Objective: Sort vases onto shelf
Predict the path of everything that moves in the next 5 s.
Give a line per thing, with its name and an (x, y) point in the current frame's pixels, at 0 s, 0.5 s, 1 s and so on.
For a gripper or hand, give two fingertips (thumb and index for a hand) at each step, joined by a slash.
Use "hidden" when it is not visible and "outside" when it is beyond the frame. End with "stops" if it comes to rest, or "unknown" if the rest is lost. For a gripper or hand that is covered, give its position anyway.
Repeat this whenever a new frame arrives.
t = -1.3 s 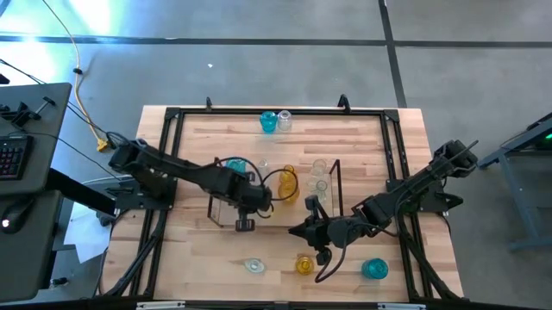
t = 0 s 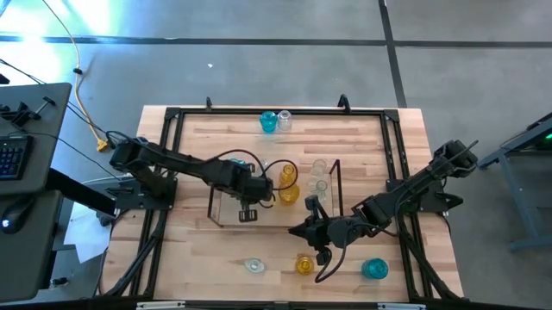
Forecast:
round teal glass vase: (374, 269) hidden hidden hidden hidden (374, 268) (371, 266) (347, 259) (301, 249) hidden hidden
robot's left gripper: (256, 196)/(256, 196) (259, 210)/(259, 210) (255, 224)/(255, 224) (233, 210)/(233, 210) (232, 208)/(232, 208) (232, 207)/(232, 207) (231, 209)/(231, 209) (228, 214)/(228, 214) stops
robot's right gripper: (289, 232)/(289, 232) (291, 232)/(291, 231) (327, 242)/(327, 242) (365, 272)/(368, 267) (377, 275)/(387, 266) (375, 272)/(383, 265) (371, 266)/(375, 262) (351, 262)/(353, 256) (306, 252)/(306, 245) (287, 241)/(287, 235) (284, 243)/(284, 236)

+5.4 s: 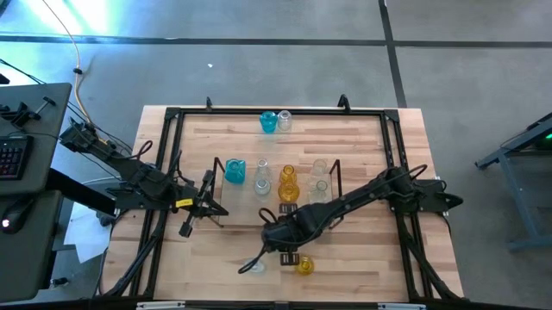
round teal glass vase: hidden hidden (281, 239) (281, 239) (281, 239) (281, 239) (281, 239) (281, 239) (281, 239) (278, 244) (274, 251)
robot's left gripper: (229, 215)/(229, 215) (229, 215)/(229, 215) (231, 216)/(231, 216) (240, 221)/(240, 221) (262, 231)/(262, 231) (277, 240)/(275, 249) (285, 233)/(283, 248) (285, 230)/(283, 245) (284, 231)/(283, 242) (283, 238)/(282, 245) (270, 233)/(269, 241)
robot's right gripper: (280, 242)/(280, 231) (282, 242)/(280, 232) (281, 238)/(280, 237) (292, 226)/(292, 226) (317, 205)/(317, 205) stops

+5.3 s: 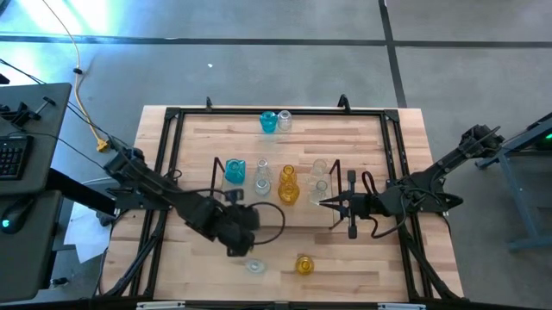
robot's left gripper: (251, 216)/(252, 224) (239, 198)/(241, 205) (238, 191)/(240, 198) (238, 188)/(241, 198) (241, 187)/(243, 199) (246, 212)/(246, 214) (247, 204)/(247, 204) (240, 201)/(240, 201) (237, 197)/(237, 197) (239, 202)/(239, 202) (234, 200)/(234, 200)

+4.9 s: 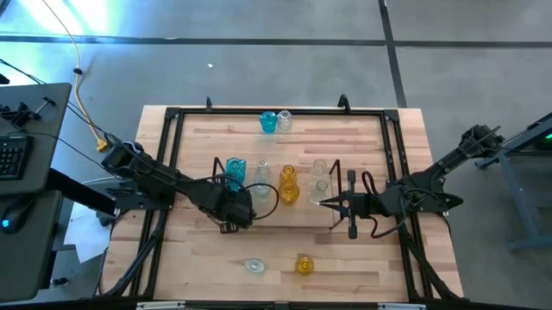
teal glass vase: (268, 122) (268, 122) (268, 122) (268, 122) (268, 122) (268, 122) (268, 122) (269, 122) (268, 120) (264, 119) (258, 115)
human hand: outside outside outside outside (218, 307)/(223, 300) (225, 299)/(233, 289) (230, 293)/(236, 282) (230, 292)/(237, 282) (228, 293)/(236, 284) (221, 297)/(229, 288) outside
robot's left gripper: (234, 201)/(234, 201) (235, 198)/(235, 198) (250, 217)/(250, 217) (260, 167)/(260, 167) (261, 116)/(261, 117) (267, 116)/(268, 122) (268, 112)/(269, 118) (267, 115)/(268, 122) (267, 117)/(267, 120) (262, 118)/(262, 118) (256, 106)/(256, 107)
robot's right gripper: (320, 204)/(320, 204) (320, 204)/(320, 204) (320, 204)/(320, 204) (317, 196)/(317, 196) (313, 167)/(313, 167) stops

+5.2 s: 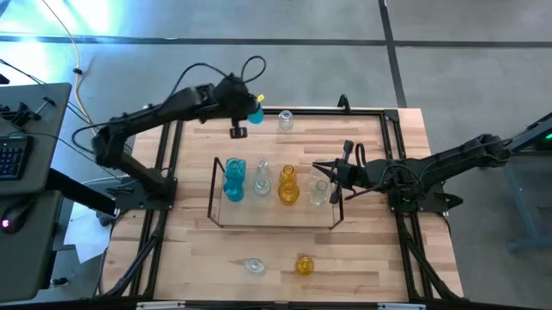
teal glass vase: (254, 113) (242, 136) (235, 173) hidden hidden hidden hidden hidden hidden (235, 207) (235, 207)
robot's left gripper: (250, 107)/(250, 108) (235, 131)/(236, 132) (229, 177)/(228, 178) (243, 203)/(243, 204) (242, 208)/(242, 209) (237, 209)/(237, 210) (237, 206)/(237, 213) (237, 203)/(237, 210) (250, 229)/(250, 229) (246, 221)/(246, 221) (243, 216)/(243, 216)
robot's right gripper: (312, 164)/(312, 164) (312, 165)/(312, 165) (312, 165)/(312, 165) (311, 169)/(311, 169) (310, 175)/(310, 175) stops

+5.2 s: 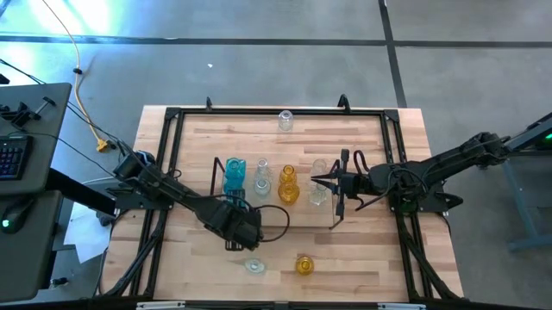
oval clear glass vase: (254, 266) (254, 266) (254, 266) (254, 266) (254, 266) (254, 265) (254, 264) (254, 263) hidden (257, 229) (259, 221)
robot's left gripper: (243, 216)/(243, 216) (258, 238)/(258, 238) (253, 237)/(253, 237) (243, 236)/(243, 236) (238, 237)/(238, 237) (235, 236)/(235, 236) (235, 236)/(235, 236) (235, 236)/(235, 236) (234, 238)/(234, 238) (230, 242)/(230, 242) (230, 243)/(230, 243)
robot's right gripper: (311, 179)/(311, 179) (311, 177)/(311, 177) (291, 209)/(291, 209) (264, 268)/(264, 259) (254, 276)/(256, 260) (250, 271)/(253, 255) (250, 267)/(253, 256) (251, 267)/(252, 259) (250, 239)/(250, 231) (250, 232)/(249, 225) (252, 227)/(252, 219)

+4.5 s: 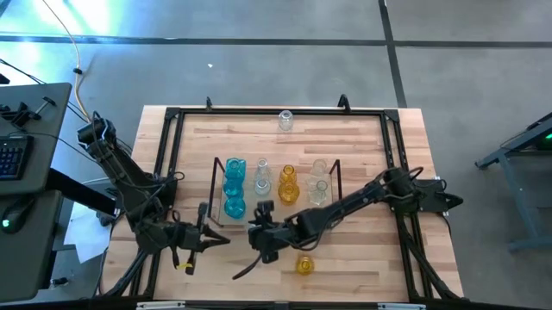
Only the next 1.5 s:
oval clear glass vase: (257, 229) (259, 221) (262, 214) (263, 209)
robot's right gripper: (250, 232)/(249, 225) (252, 227)/(252, 219) (258, 216)/(258, 208) (258, 212)/(259, 203)

